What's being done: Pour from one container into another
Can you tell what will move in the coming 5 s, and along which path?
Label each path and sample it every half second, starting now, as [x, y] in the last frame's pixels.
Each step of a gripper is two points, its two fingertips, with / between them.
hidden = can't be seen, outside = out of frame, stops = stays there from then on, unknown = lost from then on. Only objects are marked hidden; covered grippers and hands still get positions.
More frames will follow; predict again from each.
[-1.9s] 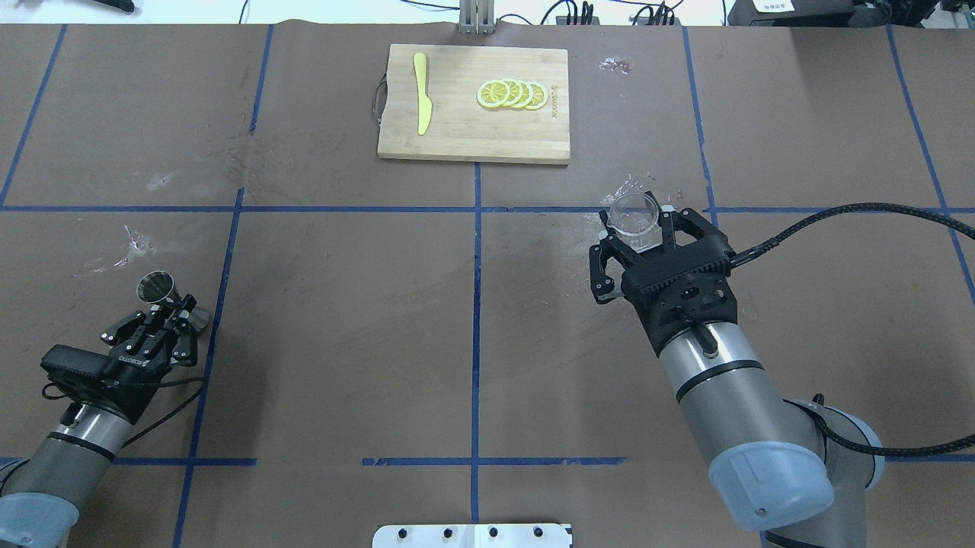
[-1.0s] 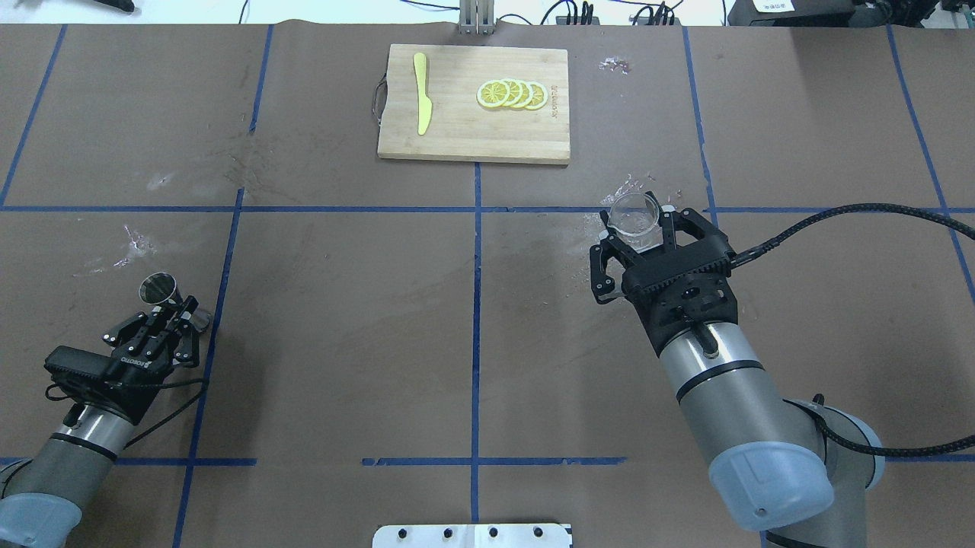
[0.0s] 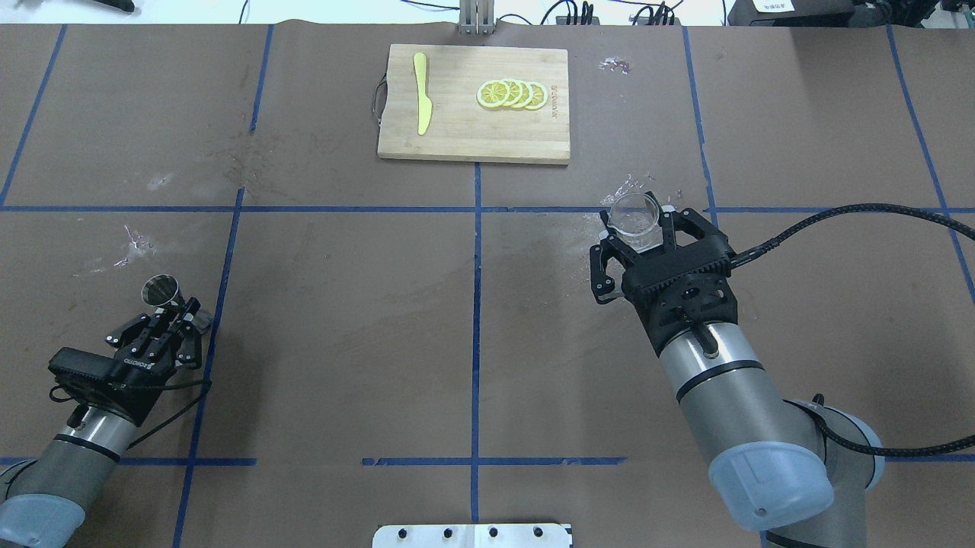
robot's left gripper: [185, 298]/[198, 301] [171, 297]/[205, 304] [155, 295]/[209, 306] [145, 284]/[200, 294] [121, 272]/[179, 282] [102, 236]/[160, 252] [91, 177]/[148, 210] outside/[44, 165] outside outside outside

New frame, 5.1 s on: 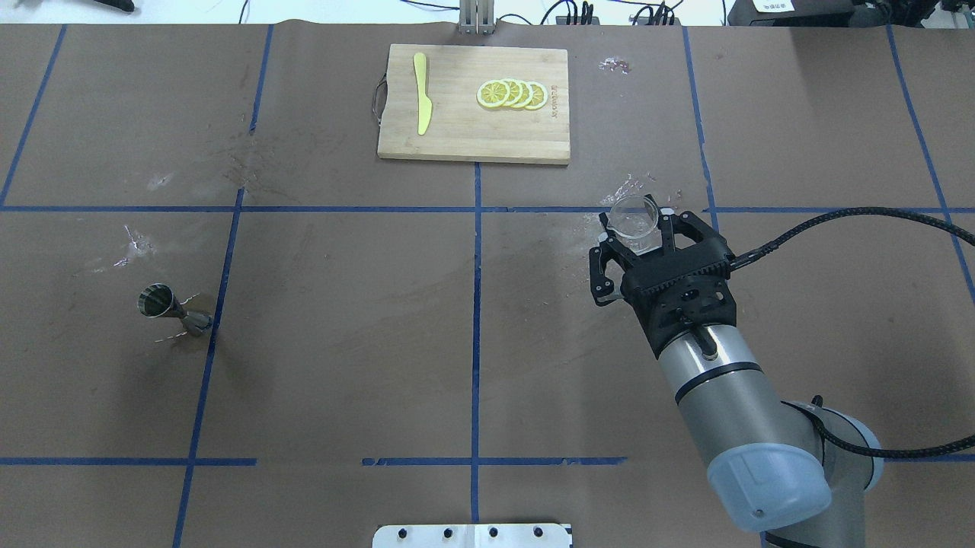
clear glass cup: [632, 222] [632, 224] [665, 245] [704, 271] [736, 292] [753, 307] [755, 315] stops
robot's right gripper: [606, 215]/[644, 200] [605, 216]/[644, 200] [621, 229]/[658, 217] [682, 259]/[714, 250] [712, 281]/[743, 272] [733, 295]/[763, 287] [735, 300]/[764, 293] [731, 303]/[761, 296] [719, 311]/[771, 298] [719, 308]/[774, 295] [722, 277]/[780, 264]

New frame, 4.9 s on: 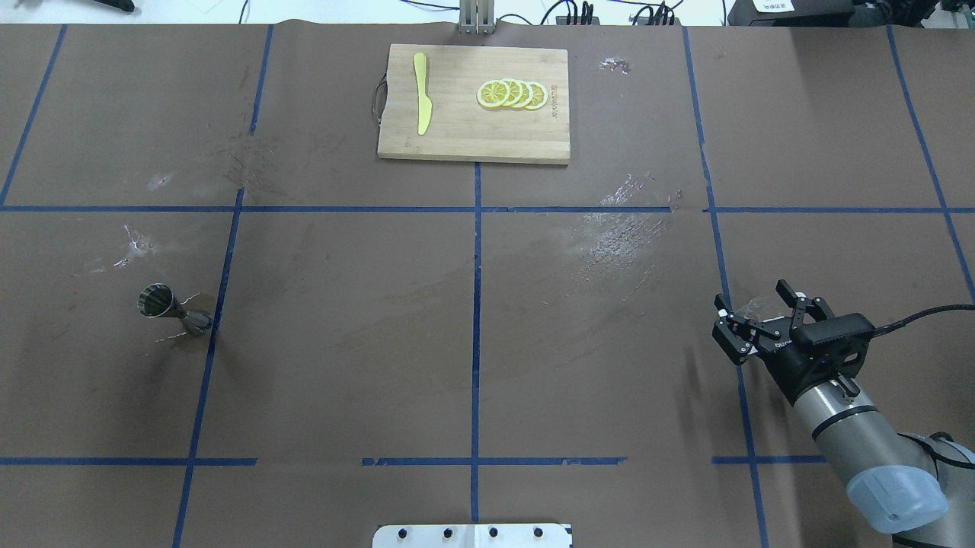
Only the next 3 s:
robot's right gripper: [719, 290]/[777, 277] [743, 242]/[800, 228] [844, 204]/[902, 186] outside outside outside outside

